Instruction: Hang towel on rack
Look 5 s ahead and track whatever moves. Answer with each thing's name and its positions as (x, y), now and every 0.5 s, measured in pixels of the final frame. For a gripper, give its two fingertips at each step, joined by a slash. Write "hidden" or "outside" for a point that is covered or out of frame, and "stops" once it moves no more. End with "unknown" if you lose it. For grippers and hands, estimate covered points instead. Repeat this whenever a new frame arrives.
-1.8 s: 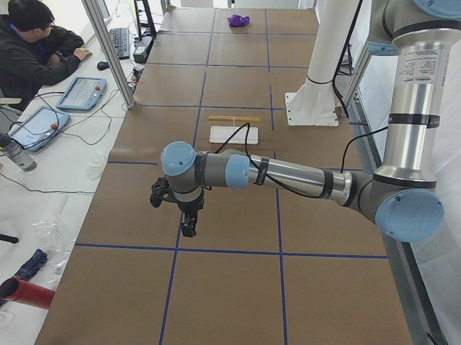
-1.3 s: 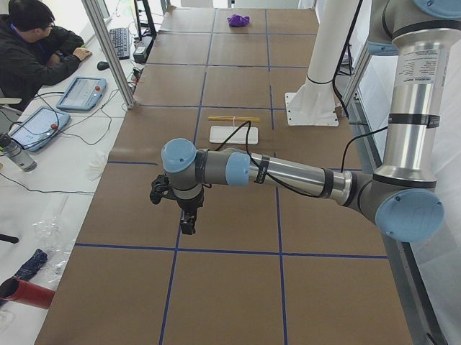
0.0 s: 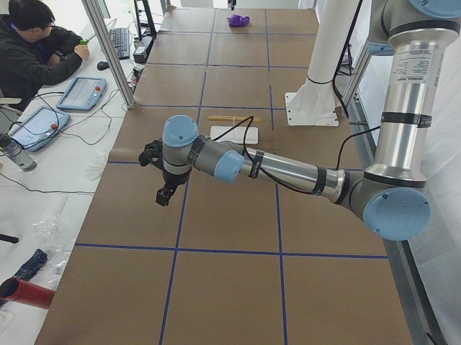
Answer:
purple towel: (238, 21) (238, 21) (238, 21) (238, 21) (237, 21) (236, 21) (235, 22) (232, 21) (220, 21) (215, 26) (216, 31)
robot's left gripper: (166, 203)/(181, 184) (166, 202)/(181, 183) (166, 202)/(181, 183) (166, 202)/(181, 183) (166, 202)/(181, 183) (166, 202)/(181, 183) (166, 202)/(182, 183) (163, 197)/(179, 179) (157, 171)/(173, 154) (163, 131)/(173, 112) (187, 95)/(187, 75)
robot's right gripper: (232, 12)/(229, 6) (239, 23)/(234, 16) (243, 24)/(238, 19) (247, 24)/(242, 19) (245, 23)/(243, 21) (238, 22)/(238, 22) (236, 19)/(235, 19) (231, 12)/(231, 12) (220, 9)/(220, 9) (214, 13)/(214, 13) (214, 18)/(214, 18)

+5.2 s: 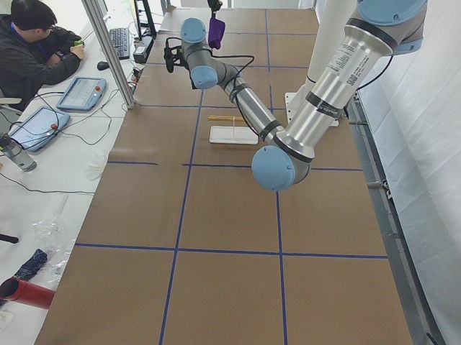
purple towel: (216, 33) (217, 40) (220, 48) (224, 56) (225, 56) (226, 56) (227, 56) (227, 55) (227, 55) (222, 79) (220, 93)
robot's left gripper: (194, 87)/(192, 68) (210, 73)/(201, 57) (216, 74)/(206, 61) (217, 77)/(206, 65) (220, 76)/(210, 64) (224, 76)/(214, 64) (222, 73)/(218, 69) stops
robot's right gripper: (213, 19)/(213, 19) (213, 24)/(212, 24) (217, 35)/(217, 35) (223, 41)/(223, 41) (224, 43)/(224, 43) (224, 42)/(224, 42) (224, 41)/(224, 41) (225, 40)/(225, 40) (225, 40)/(225, 40) (226, 42)/(224, 41) (230, 46)/(222, 41)

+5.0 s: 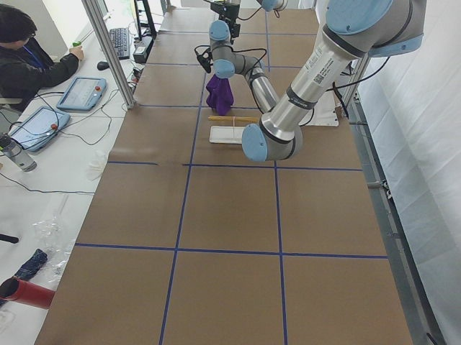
purple towel: (220, 93) (220, 102) (221, 111) (221, 119) (222, 122) (223, 125) stops
robot's left gripper: (221, 71)/(220, 71) (219, 86)/(219, 86) (217, 110)/(217, 110) (220, 133)/(220, 133) (220, 140)/(220, 139) (218, 146)/(218, 137) (207, 163)/(212, 146) (184, 193)/(197, 177) (184, 239)/(199, 219) (195, 256)/(207, 233) (205, 254)/(215, 230)
robot's right gripper: (230, 46)/(222, 41) (219, 48)/(212, 40) (207, 38)/(200, 30) (207, 29)/(199, 21) (208, 24)/(201, 18) (211, 19)/(204, 13) (216, 11)/(211, 5) (225, 9)/(222, 2) stops

